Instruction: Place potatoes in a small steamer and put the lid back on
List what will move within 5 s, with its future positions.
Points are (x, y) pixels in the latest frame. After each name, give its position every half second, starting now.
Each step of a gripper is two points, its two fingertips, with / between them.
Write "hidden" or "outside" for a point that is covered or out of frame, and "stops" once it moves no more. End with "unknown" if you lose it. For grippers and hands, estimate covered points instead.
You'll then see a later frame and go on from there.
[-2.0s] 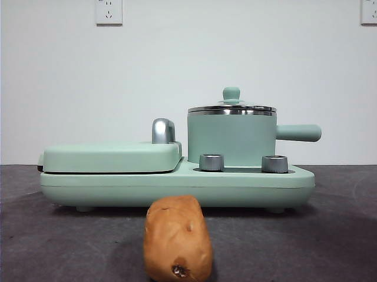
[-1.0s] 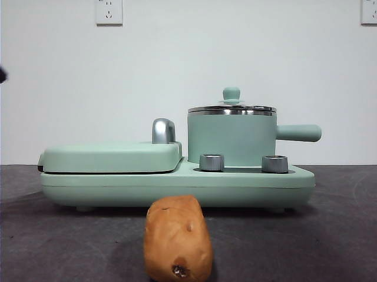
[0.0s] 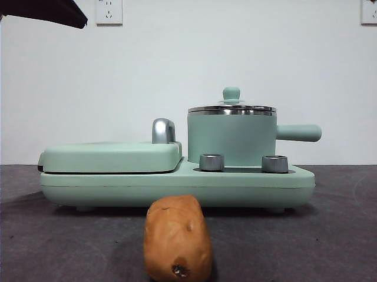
glass lid with green knob: (232, 103) (232, 103) (232, 103) (232, 103) (232, 103) (232, 103) (232, 103) (232, 101) (221, 77) (177, 57) (128, 64)
left gripper: (83, 28)/(87, 21) (87, 42)/(107, 0) (130, 46)/(160, 0) (193, 53)/(236, 17) (215, 83)/(260, 70) (213, 93)/(259, 84) (217, 91)/(255, 84) (223, 98)/(241, 96) (212, 68)/(230, 66) (169, 45)/(187, 45) (122, 54)/(139, 56)

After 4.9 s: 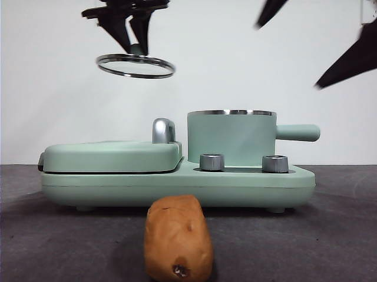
glass lid with green knob: (135, 63) (110, 64) (93, 65) (94, 65) (94, 65) (94, 65) (94, 65) (94, 65) (96, 65) (99, 65) (100, 65)
orange-brown potato: (178, 239) (178, 239) (178, 239) (178, 230) (172, 170) (178, 79) (226, 63) (232, 69) (231, 102) (231, 120) hidden
left gripper: (130, 54)/(147, 55) (103, 55)/(120, 56) (87, 56)/(104, 57) (88, 56)/(105, 57) (88, 56)/(105, 57) (88, 56)/(105, 57) (88, 56)/(105, 57) (88, 56)/(105, 57) (89, 56)/(106, 57) (92, 56)/(109, 56) (93, 56)/(110, 56)
right gripper: (257, 27)/(316, 87) (169, 143)/(260, 170) (121, 238)/(223, 236) (136, 264)/(217, 247) (137, 192)/(199, 179) (152, 95)/(201, 90) (207, 74)/(242, 71) (216, 78)/(246, 79) (215, 111)/(244, 113) (217, 128)/(245, 130) (213, 130)/(248, 133)

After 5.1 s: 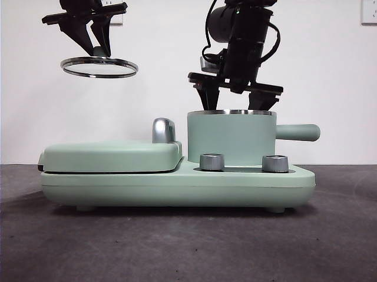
glass lid with green knob: (100, 65) (103, 65) (112, 65) (121, 64) (138, 62) (173, 59) (222, 57) (226, 84) (230, 100) (232, 102) (233, 103)
left gripper: (93, 56)/(110, 56) (96, 56)/(113, 56) (105, 55)/(122, 56) (113, 54)/(131, 54) (130, 51)/(148, 51) (163, 46)/(182, 45) (210, 44)/(230, 41) (217, 74)/(236, 73) (221, 93)/(240, 92) (222, 98)/(241, 97) (224, 100)/(242, 99)
right gripper: (212, 130)/(249, 133) (211, 83)/(247, 89) (234, 25)/(275, 35) outside outside outside outside outside outside outside outside

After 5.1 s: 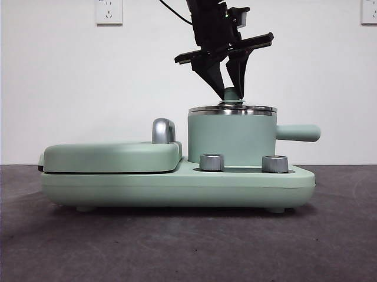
left gripper: (224, 100)/(243, 99) (224, 100)/(243, 99) (201, 71)/(243, 64) outside outside outside outside outside outside outside outside

